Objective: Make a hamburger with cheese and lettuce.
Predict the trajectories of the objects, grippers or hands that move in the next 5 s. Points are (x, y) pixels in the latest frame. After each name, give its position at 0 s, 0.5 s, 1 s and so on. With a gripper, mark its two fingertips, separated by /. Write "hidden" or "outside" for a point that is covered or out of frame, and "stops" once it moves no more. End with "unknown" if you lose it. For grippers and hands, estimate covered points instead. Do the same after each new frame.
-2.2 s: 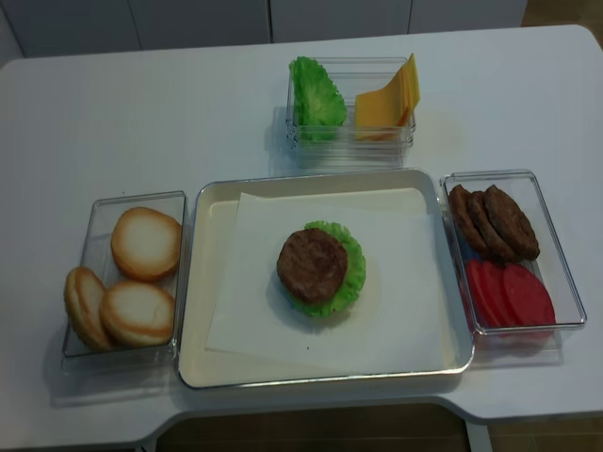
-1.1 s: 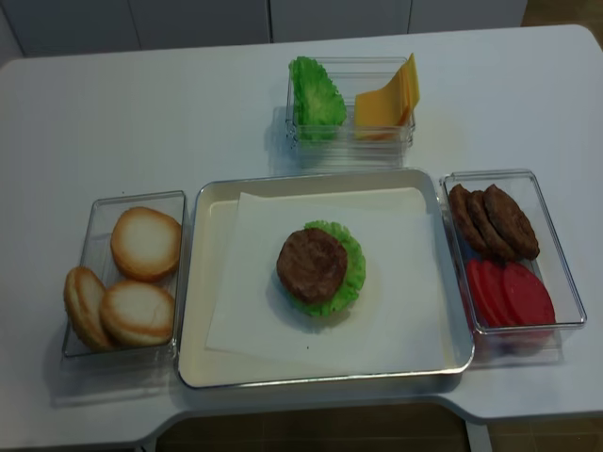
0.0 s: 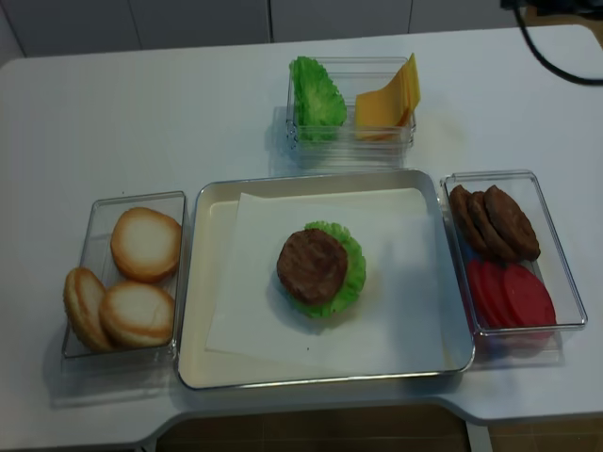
yellow cheese slice: (409, 92) (409, 92) (409, 92) (409, 92) (409, 92) (409, 92) (410, 89) (415, 72) (426, 34) (430, 43) (407, 102)
black robot gripper: (503, 6)/(539, 13) (452, 34)/(480, 43) (422, 67)/(443, 77) (412, 75)/(432, 86) (410, 78)/(425, 87) (409, 82)/(419, 87) (410, 81)/(414, 83) (414, 59)/(418, 61) (421, 27)/(426, 29) outside (408, 81)/(414, 84)

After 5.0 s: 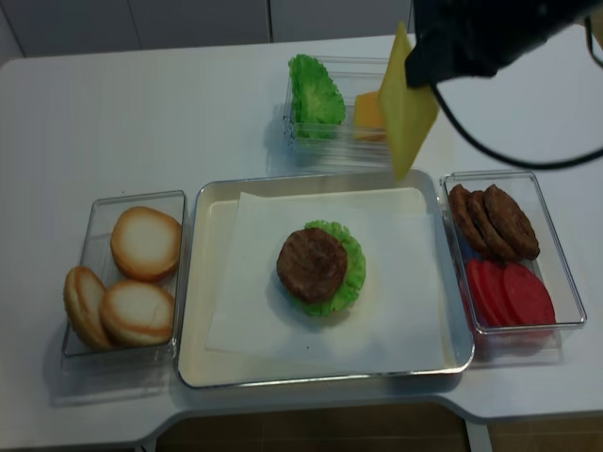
yellow cheese slice: (407, 102) (362, 217) (326, 219) (302, 231) (299, 239) (300, 243) (302, 244) (295, 250) (292, 250) (294, 242) (297, 247)
black robot gripper: (408, 81)/(414, 84) (361, 200)/(367, 202) (323, 201)/(327, 204) (299, 211)/(302, 214) (296, 219)/(300, 222) (296, 222)/(300, 225) (300, 225)/(303, 228) (302, 238)/(307, 241) (298, 234)/(302, 237) (291, 222)/(295, 225) (297, 229)/(301, 232)

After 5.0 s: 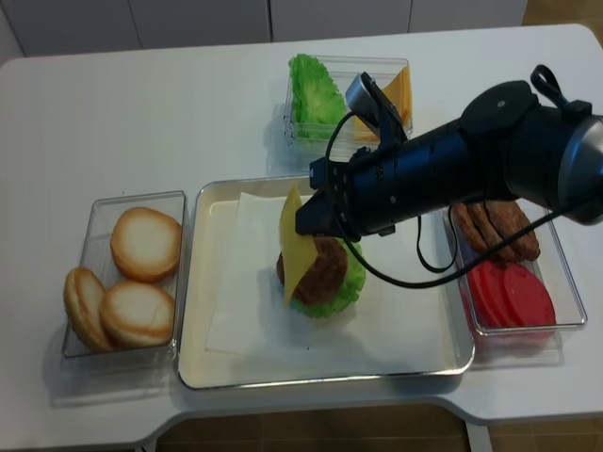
yellow cheese slice: (297, 247) (298, 255) (303, 257) (309, 256) (315, 257) (317, 263) stops
black robot gripper: (297, 229)/(301, 232) (305, 239)/(310, 242) (313, 241)/(318, 243) (321, 241)/(326, 244) (329, 243)/(334, 246) (332, 250)/(336, 252) (329, 252)/(335, 254) (320, 256)/(350, 260) (346, 263)/(379, 264) (376, 270)/(410, 267) (453, 257)/(487, 254)

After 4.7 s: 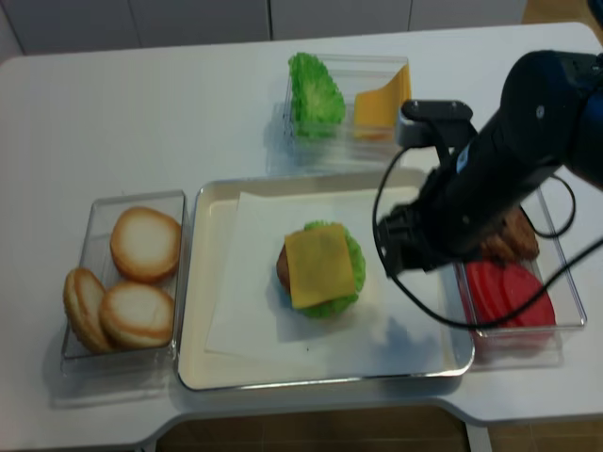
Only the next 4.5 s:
black robot gripper: (387, 273)/(421, 268) (491, 248)/(524, 246) (580, 241)/(596, 242) outside outside outside outside outside outside outside

